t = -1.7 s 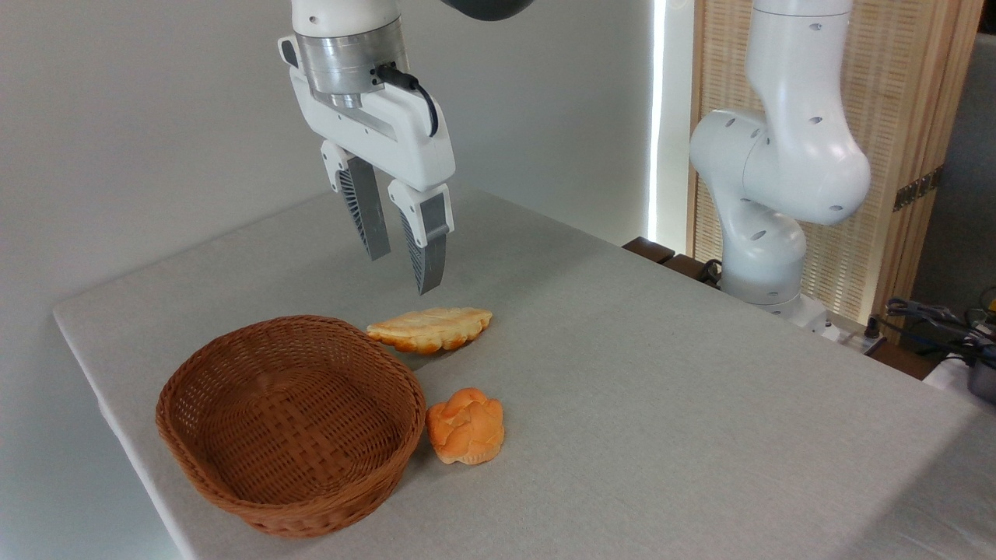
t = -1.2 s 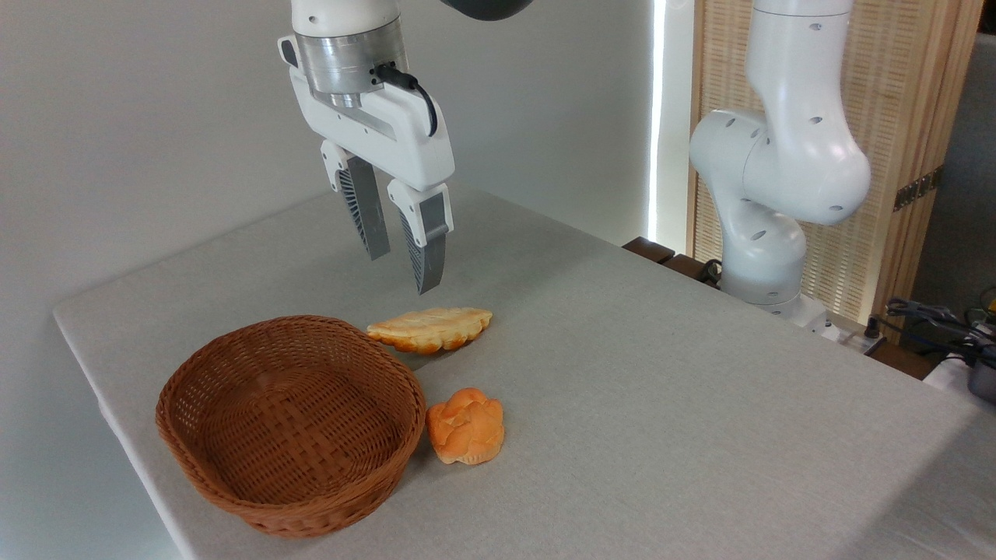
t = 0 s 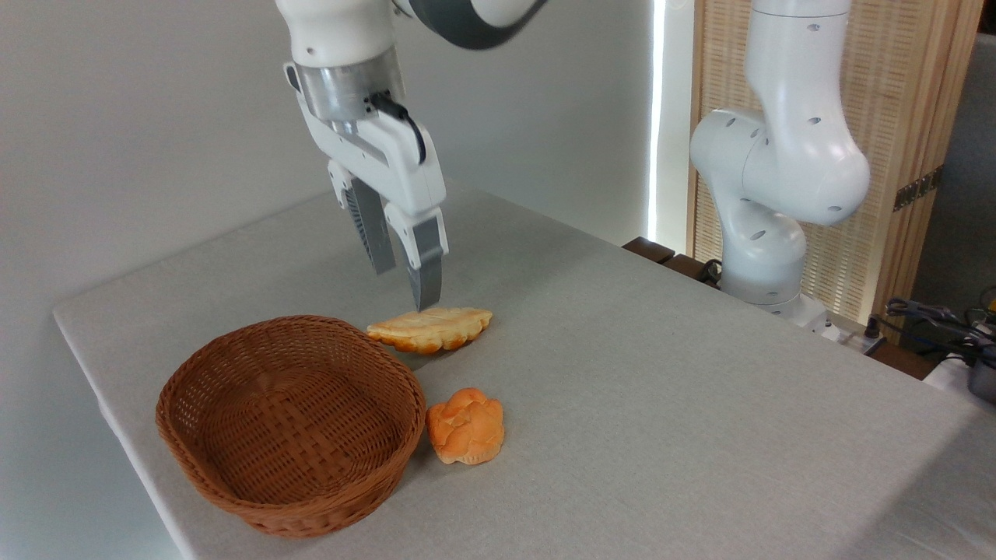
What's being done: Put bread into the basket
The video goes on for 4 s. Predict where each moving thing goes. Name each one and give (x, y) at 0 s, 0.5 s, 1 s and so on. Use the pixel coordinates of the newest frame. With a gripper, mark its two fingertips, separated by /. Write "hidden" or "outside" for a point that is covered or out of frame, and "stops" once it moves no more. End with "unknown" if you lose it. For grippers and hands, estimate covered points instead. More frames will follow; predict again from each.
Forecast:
round orange bread roll: (465, 426) (465, 426) (465, 426) (465, 426) (454, 414) (407, 359) (359, 305) (309, 328) (299, 366)
robot gripper: (384, 272)/(426, 308) (425, 333)/(464, 375) (448, 384)/(486, 429) (454, 405)/(489, 449) (447, 398)/(477, 439) (400, 345)/(423, 376) (353, 291)/(370, 314) (304, 312)/(326, 342) (295, 286)/(325, 324)

